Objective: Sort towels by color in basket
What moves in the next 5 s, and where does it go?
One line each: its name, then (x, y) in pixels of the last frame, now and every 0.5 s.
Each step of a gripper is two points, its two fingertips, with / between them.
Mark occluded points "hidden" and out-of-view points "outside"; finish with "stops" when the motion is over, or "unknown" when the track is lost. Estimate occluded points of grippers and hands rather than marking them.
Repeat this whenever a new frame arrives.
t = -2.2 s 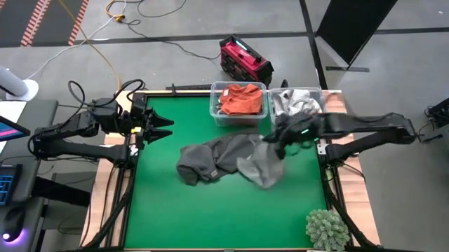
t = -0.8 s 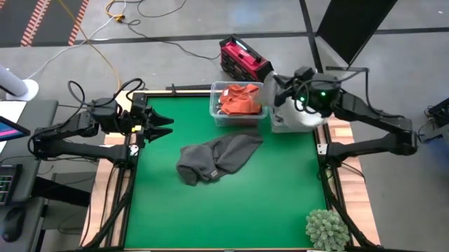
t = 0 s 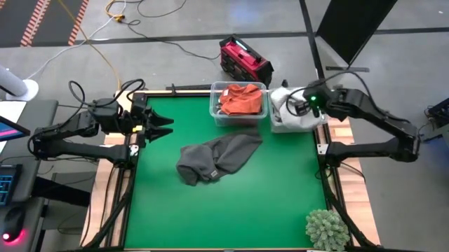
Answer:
robot's right gripper: (310, 94)/(310, 94) (291, 108)/(291, 108) (287, 118)/(288, 117) (293, 109)/(300, 107) (282, 98)/(290, 96) (275, 113)/(281, 111) (292, 108)/(298, 107) (301, 115)/(307, 113) (293, 122)/(299, 120) (296, 101)/(303, 100) (277, 104)/(283, 102)

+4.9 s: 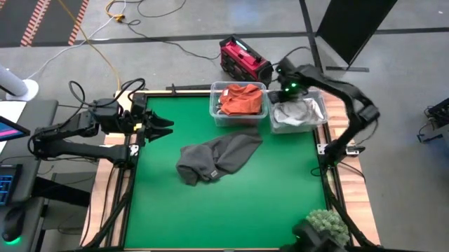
robot's right gripper: (279, 101)/(285, 100) (279, 104)/(283, 103) (298, 106)/(303, 104) (283, 98)/(290, 95) (279, 107)/(283, 99) (289, 121)/(289, 120) (293, 117)/(295, 115) (298, 116)/(307, 113) (299, 105)/(307, 100) (299, 124)/(302, 116) (304, 128)/(305, 126)

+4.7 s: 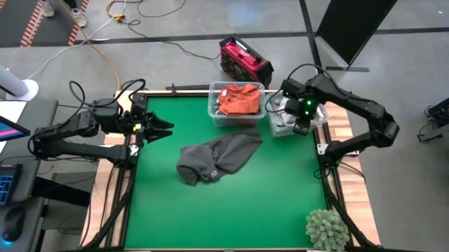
dark grey towel: (217, 157) (217, 157) (217, 157) (217, 157) (217, 157) (217, 157) (217, 157) (217, 157) (216, 157) (215, 157) (213, 140)
robot's left gripper: (173, 127)/(172, 133) (173, 127)/(172, 133) (173, 127)/(172, 133) (173, 127)/(172, 133) (173, 127)/(172, 133) (173, 128)/(171, 134) (173, 128)/(171, 135) (170, 133)/(169, 140) (162, 132)/(160, 139) (162, 133)/(159, 140) (163, 129)/(161, 135)
robot's right gripper: (302, 128)/(303, 123) (304, 126)/(304, 126) (302, 119)/(302, 119) (292, 117)/(292, 117) (292, 123)/(293, 122) (295, 112)/(302, 109) (256, 124)/(260, 117) (222, 161)/(225, 151) (207, 165)/(209, 155) (211, 164)/(211, 163) (209, 141)/(209, 141)

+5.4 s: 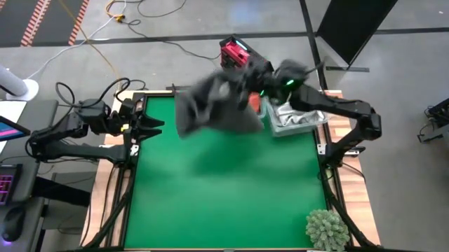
dark grey towel: (216, 105) (237, 85) (241, 99) (244, 103) (245, 103) (246, 102) (246, 103) (245, 104) (244, 104) (242, 104) (238, 104)
robot's left gripper: (164, 125)/(162, 131) (168, 124)/(167, 131) (168, 122)/(167, 129) (175, 116)/(178, 122) (205, 99)/(211, 104) (214, 88)/(220, 96) (232, 95)/(235, 104) (232, 108)/(236, 116) (231, 102)/(235, 110) (226, 93)/(231, 104) (222, 79)/(227, 90)
robot's right gripper: (217, 78)/(217, 77) (226, 52)/(226, 52) (230, 84)/(230, 83) (236, 113)/(237, 112) (239, 100)/(246, 93) (247, 93)/(255, 85) (246, 101)/(254, 92) (263, 104)/(272, 95) (268, 111)/(274, 101) (268, 113)/(269, 106) (263, 106)/(263, 106)

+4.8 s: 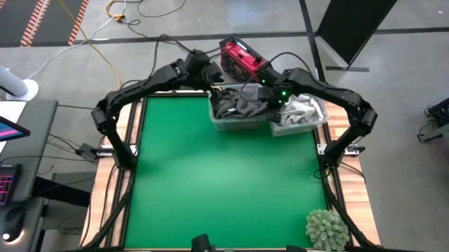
dark grey towel: (241, 104) (234, 103) (232, 104) (233, 105) (235, 104) stops
robot's left gripper: (224, 84)/(229, 95) (220, 76)/(225, 88) (214, 84)/(220, 94) (213, 85)/(218, 96) (214, 84)/(219, 95) (214, 84)/(219, 95) (215, 83)/(220, 94) (225, 85)/(229, 96) (243, 101)/(247, 111) (238, 107)/(244, 115) (235, 98)/(240, 108)
robot's right gripper: (269, 109)/(269, 109) (247, 94)/(247, 94) (231, 109)/(231, 109) (235, 113)/(236, 112) (241, 95)/(246, 90) (244, 114)/(248, 109) (246, 103)/(250, 99) (253, 87)/(259, 83) (276, 76)/(282, 71) (277, 84)/(284, 78) (291, 78)/(297, 72)

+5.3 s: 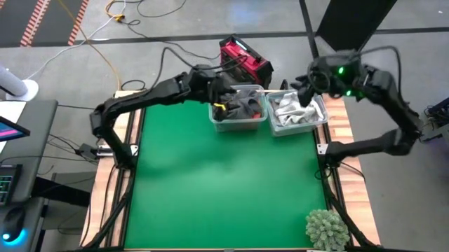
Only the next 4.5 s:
robot's left gripper: (235, 93)/(239, 106) (222, 112)/(225, 126) (202, 133)/(206, 143) (186, 138)/(187, 148) (183, 140)/(185, 150) (189, 143)/(189, 154) (182, 142)/(183, 155) (178, 141)/(178, 154) (177, 142)/(177, 154) (176, 137)/(177, 149)
robot's right gripper: (290, 83)/(296, 77) (276, 113)/(280, 109) (268, 130)/(269, 128) (273, 138)/(274, 137) (273, 139)/(275, 138) (287, 129)/(288, 124) (293, 131)/(294, 125) (284, 135)/(284, 130) (284, 136)/(284, 131) (282, 140)/(282, 134)

